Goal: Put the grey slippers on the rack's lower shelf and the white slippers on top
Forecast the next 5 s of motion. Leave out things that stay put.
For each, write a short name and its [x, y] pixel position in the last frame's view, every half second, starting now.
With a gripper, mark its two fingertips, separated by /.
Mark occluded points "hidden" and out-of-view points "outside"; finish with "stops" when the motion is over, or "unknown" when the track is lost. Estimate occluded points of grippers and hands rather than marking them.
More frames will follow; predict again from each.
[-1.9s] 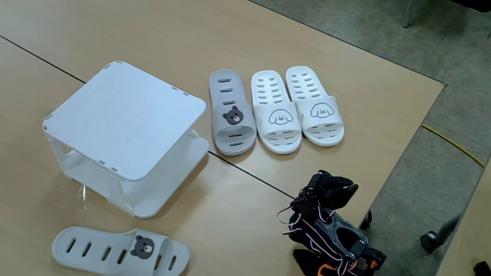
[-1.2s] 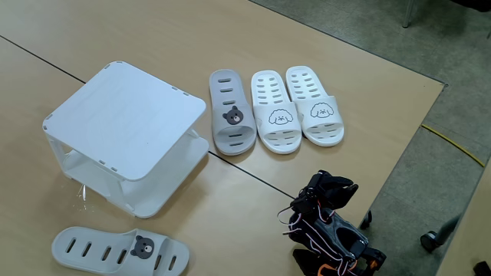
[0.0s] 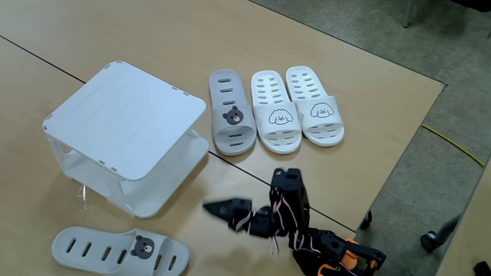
grey bear slipper: [120, 251] [120, 251] [120, 251] [120, 251] [125, 254] [145, 251] [180, 220] [178, 194] [158, 184] [139, 177] [120, 170]
gripper: [203, 202]/[203, 202] [185, 249]/[186, 257] [167, 239]/[169, 246] [153, 245]/[157, 255] [129, 245]/[131, 254] [153, 240]/[153, 241] [196, 198]/[196, 198] [194, 186]/[194, 186] [159, 168]/[159, 168] [135, 163]/[135, 163] [128, 151]/[128, 151]

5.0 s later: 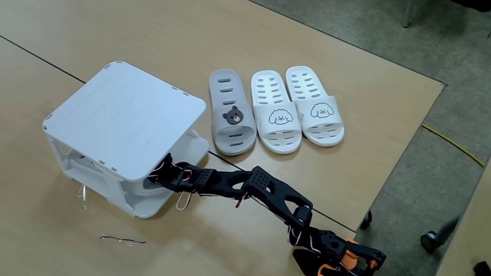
gripper: [128, 151]/[128, 151] [127, 166]/[129, 178] [137, 167]/[141, 182] [165, 170]/[168, 185] [215, 171]/[215, 171] [231, 143]/[231, 143] [234, 120]/[231, 130] [233, 111]/[230, 120] [232, 104]/[230, 110] [232, 97]/[232, 97] [246, 99]/[246, 99]

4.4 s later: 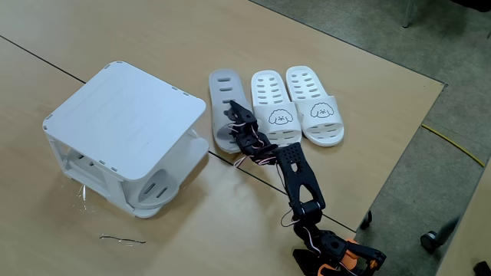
grey bear slipper: [231, 110] [239, 103] [237, 131] [231, 158] [208, 178] [181, 162] [158, 147] [151, 140] stops
gripper: [232, 103]/[232, 103] [242, 95]/[242, 95] [261, 126]/[261, 126] [236, 147]/[236, 147] [213, 168]/[213, 168] [186, 146]/[186, 147] [166, 129]/[166, 130] [158, 125]/[158, 125] [159, 125]/[160, 137] [176, 135]/[178, 149] [214, 128]/[213, 130]

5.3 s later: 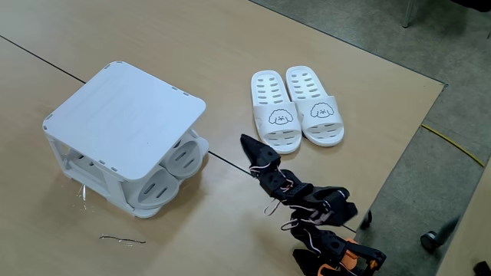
white puppy slipper: [275, 112] [275, 112] [275, 112] [275, 112] [275, 111] [275, 93] [271, 55] [241, 55] [158, 112] [141, 118] [123, 123]
gripper: [242, 136]/[242, 136] [267, 147]/[267, 147] [283, 123]/[280, 129] [281, 118]/[276, 128] [279, 104]/[275, 113] [282, 91]/[282, 91] [286, 38]/[286, 38] [253, 36]/[253, 36] [178, 95]/[178, 95] [124, 105]/[124, 105] [123, 99]/[123, 100]

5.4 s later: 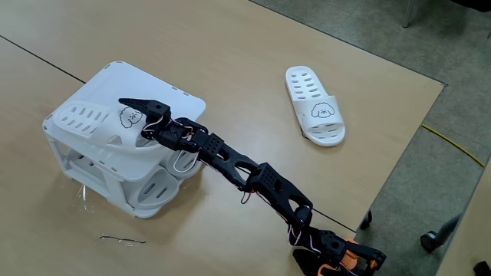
white puppy slipper: [315, 106] [315, 106] [315, 106] [315, 106] [315, 106] [315, 106] [315, 106] [315, 106] [315, 106] [313, 101] [311, 78]
gripper: [119, 102]/[118, 116] [123, 111]/[124, 128] [137, 115]/[140, 133] [195, 93]/[193, 103] [233, 133]/[233, 133] [264, 149]/[264, 149] [331, 137]/[330, 140] [334, 123]/[331, 128] [334, 112]/[328, 122] [321, 97]/[316, 105] [316, 72]/[315, 72]

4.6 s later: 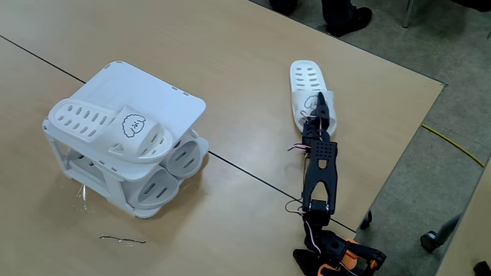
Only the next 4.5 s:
white puppy slipper: [312, 100] [311, 72] [300, 38] [192, 64] [161, 87] [140, 93] [141, 94] stops
gripper: [319, 93]/[316, 99] [317, 59]/[317, 59] [306, 26]/[306, 26] [210, 52]/[210, 52] [177, 68]/[177, 69] [155, 76]/[155, 77] [152, 78]/[152, 90] [160, 83]/[161, 96] [168, 85]/[169, 99] [179, 91]/[181, 105]

